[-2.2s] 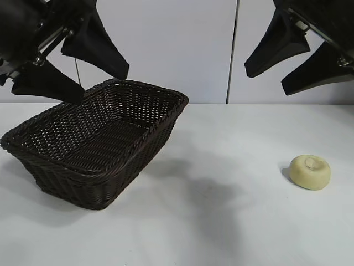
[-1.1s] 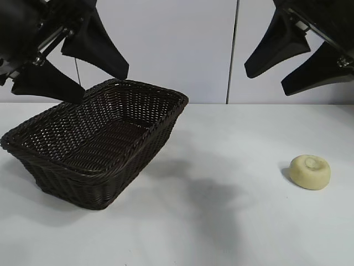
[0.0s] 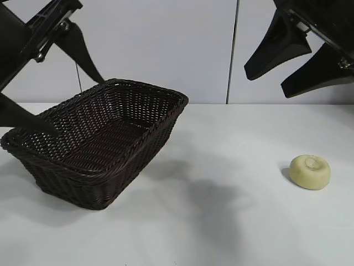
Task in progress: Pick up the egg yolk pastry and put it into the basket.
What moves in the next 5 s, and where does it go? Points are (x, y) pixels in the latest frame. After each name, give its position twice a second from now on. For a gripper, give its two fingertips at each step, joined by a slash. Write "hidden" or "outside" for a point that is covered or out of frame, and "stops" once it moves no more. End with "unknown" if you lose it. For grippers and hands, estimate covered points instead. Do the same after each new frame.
dark wicker basket: (96, 142) (96, 142) (96, 142) (96, 142) (103, 141) (112, 141) (125, 133) (146, 122) (155, 144) (161, 153) (168, 160)
robot's left gripper: (34, 136)/(68, 106) (15, 139)/(50, 110) (28, 174)/(62, 147) (43, 199)/(72, 175) (56, 188)/(62, 183) (61, 182)/(66, 177) (70, 143)/(76, 139) (68, 138)/(74, 135) (90, 139)/(96, 138) (98, 154)/(102, 153) (98, 159)/(107, 157)

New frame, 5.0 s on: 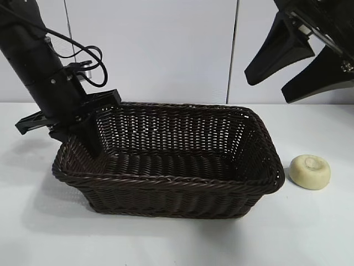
robot's left gripper: (98, 159)/(107, 157) (83, 128)/(112, 124) (55, 96)/(83, 99) outside/(21, 93) outside outside stops
robot's right gripper: (252, 85)/(277, 98) (252, 86)/(277, 99) (252, 86)/(277, 99) (252, 86)/(277, 99) (252, 87)/(277, 100) (252, 89)/(277, 102) (252, 92)/(277, 106) (258, 92)/(284, 105) (322, 93)/(353, 97) outside (325, 145)/outside

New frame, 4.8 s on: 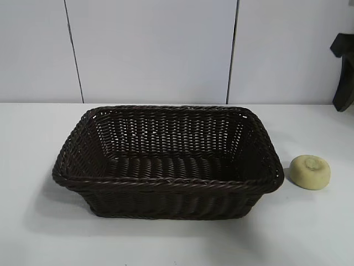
yellow egg yolk pastry: (310, 172) (310, 171) (314, 162) (318, 153) (299, 137) (267, 117) (235, 97) (194, 81) (180, 125) (179, 153) (180, 161)
robot's right gripper: (333, 131)/outside (312, 159)/(339, 163) (306, 176)/(328, 180) (323, 149)/(326, 149) (347, 103)/(349, 104) (287, 97)/(289, 98) (208, 93)/(211, 94) (185, 84)/(187, 85) (178, 150)/(180, 151) (167, 153)/(191, 157) (161, 112)/(190, 115)

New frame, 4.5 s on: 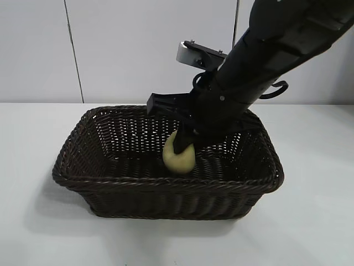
yellow egg yolk pastry: (179, 152) (180, 160) (182, 168) stops
robot's right gripper: (168, 153)/(190, 157) (159, 114)/(189, 117) (201, 105)/(232, 103) (268, 91)/(299, 91) (336, 86)/outside (318, 64)/(350, 66) outside outside outside stops

